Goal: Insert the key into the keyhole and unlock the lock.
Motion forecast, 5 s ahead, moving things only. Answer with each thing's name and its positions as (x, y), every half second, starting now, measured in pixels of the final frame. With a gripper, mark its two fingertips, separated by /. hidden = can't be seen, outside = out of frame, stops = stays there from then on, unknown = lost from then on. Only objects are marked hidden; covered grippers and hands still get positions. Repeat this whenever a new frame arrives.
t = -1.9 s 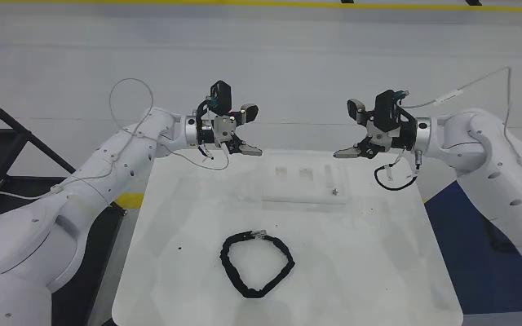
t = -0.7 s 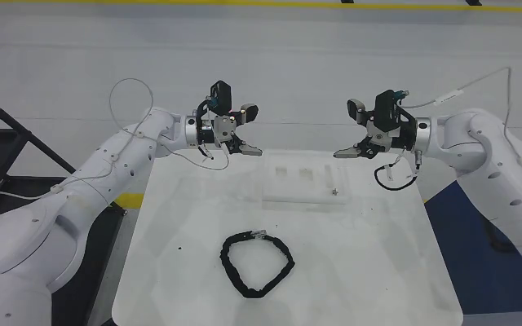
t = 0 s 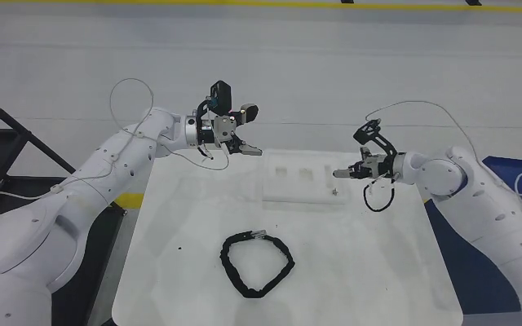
small silver key: (334, 192) (334, 192) (334, 192) (334, 192) hidden hidden (334, 192) (334, 192) (334, 192) (332, 189) (327, 180)
robot's right gripper: (332, 176)/(357, 156) (322, 187)/(349, 178) (318, 185)/(345, 181) (316, 188)/(342, 183) (314, 194)/(343, 188) (314, 193)/(343, 187) (322, 194)/(339, 189) (326, 195)/(338, 192) (329, 193)/(336, 192) (332, 190)/(333, 189) (331, 176)/(331, 175)

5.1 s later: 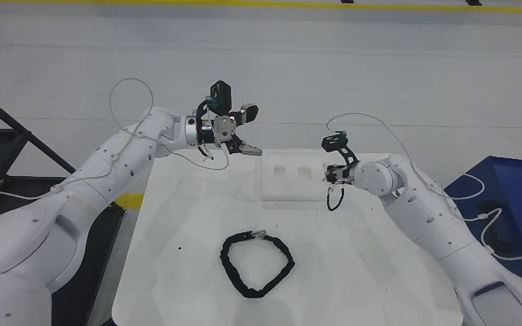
small silver key: (326, 178) (315, 169) (326, 157) stops
robot's left gripper: (257, 110)/(262, 156) (257, 110)/(262, 156) (257, 110)/(262, 156) (257, 110)/(262, 156) (269, 144)/(266, 192) (266, 189)/(259, 235) (262, 207)/(253, 252) (259, 209)/(250, 253) (259, 211)/(253, 256) (260, 221)/(251, 266) (261, 216)/(253, 259)
robot's right gripper: (324, 175)/(325, 175) (315, 166)/(316, 166) (328, 154)/(328, 154) stops

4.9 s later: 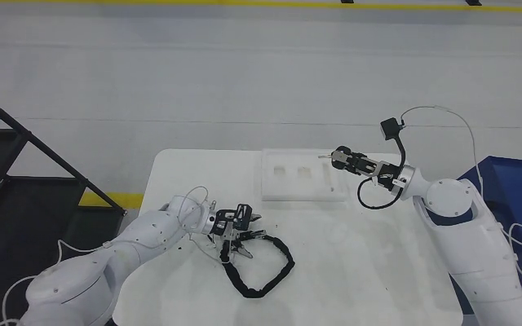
small silver key: (328, 156) (328, 156) (326, 162) (321, 175) (320, 185) (321, 185) (322, 184) (327, 187) (326, 192) stops
black chain lock: (257, 264) (257, 263) (262, 256) (273, 239) (285, 217) (289, 218) (292, 211) (302, 211) (308, 210) stops
robot's left gripper: (260, 216)/(251, 260) (262, 231)/(260, 245) (269, 223)/(269, 225) (283, 206)/(283, 208) (295, 195)/(294, 197) (297, 192)/(297, 193) (301, 196)/(301, 197) (312, 197)/(312, 198) (316, 194)/(317, 195) stops
robot's right gripper: (330, 154)/(330, 154) (330, 154)/(330, 154) (330, 154)/(330, 154) (315, 178)/(316, 178) (319, 181)/(320, 181) (321, 181)/(322, 181) (322, 180)/(322, 180) (327, 184)/(328, 184) stops

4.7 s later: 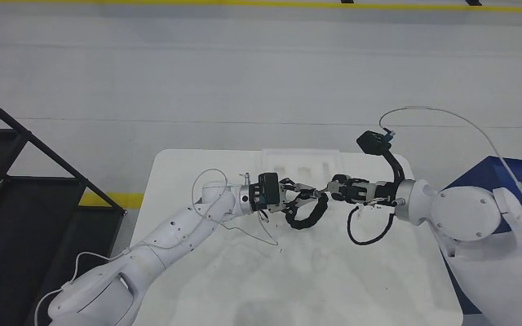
small silver key: (325, 191) (324, 191) (323, 192) (321, 190) (319, 184) (321, 176) (321, 179) (319, 183) (315, 184) (318, 191) (319, 194)
black chain lock: (307, 210) (307, 211) (307, 211) (306, 210) (304, 209) (300, 212) (297, 212) (296, 214) (297, 215) (298, 217) (299, 219)
robot's left gripper: (317, 193)/(318, 195) (318, 191)/(318, 193) (319, 194)/(319, 196) (318, 197)/(318, 198) (307, 191)/(308, 192) (310, 185)/(310, 187) (310, 192)/(310, 194) (310, 194)/(310, 195) (308, 194)/(308, 195) (310, 200)/(310, 202) (311, 203)/(311, 205)
robot's right gripper: (325, 186)/(326, 186) (322, 187)/(323, 187) (319, 188)/(320, 188) (308, 187)/(324, 184) (318, 210)/(333, 175) (322, 217)/(335, 171) (320, 228)/(331, 174) (312, 239)/(317, 177) (309, 240)/(313, 179) (321, 230)/(322, 172) (315, 209)/(315, 189)

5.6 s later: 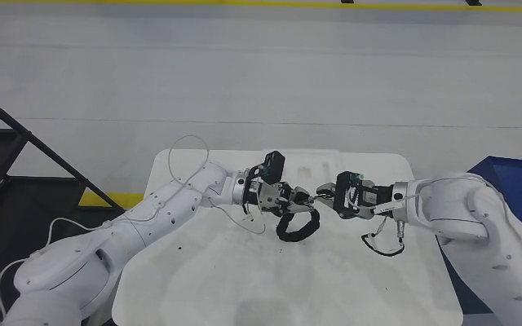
small silver key: (321, 196) (321, 198) (322, 200) (321, 199) (318, 189) (322, 189) (316, 194) (300, 214) (292, 255) (304, 265) (312, 270)
black chain lock: (299, 219) (298, 221) (298, 222) (298, 221) (300, 215) (302, 218) (302, 223) (300, 234) (300, 250) (302, 252) (303, 254)
robot's left gripper: (312, 205)/(312, 206) (313, 207)/(312, 209) (313, 208)/(313, 210) (310, 201)/(310, 203) (309, 195)/(309, 196) (313, 196)/(313, 197) (309, 191)/(309, 192) (290, 216)/(290, 217) (278, 254)/(278, 255) (288, 219)/(278, 259) (273, 141)/(274, 186)
robot's right gripper: (314, 198)/(315, 197) (318, 202)/(319, 201) (317, 209)/(317, 208) (325, 217)/(336, 183) (320, 234)/(334, 189) (310, 217)/(316, 199) (318, 210)/(319, 208) (320, 238)/(321, 231) (327, 251)/(330, 201) (328, 239)/(333, 190) (326, 208)/(330, 161)

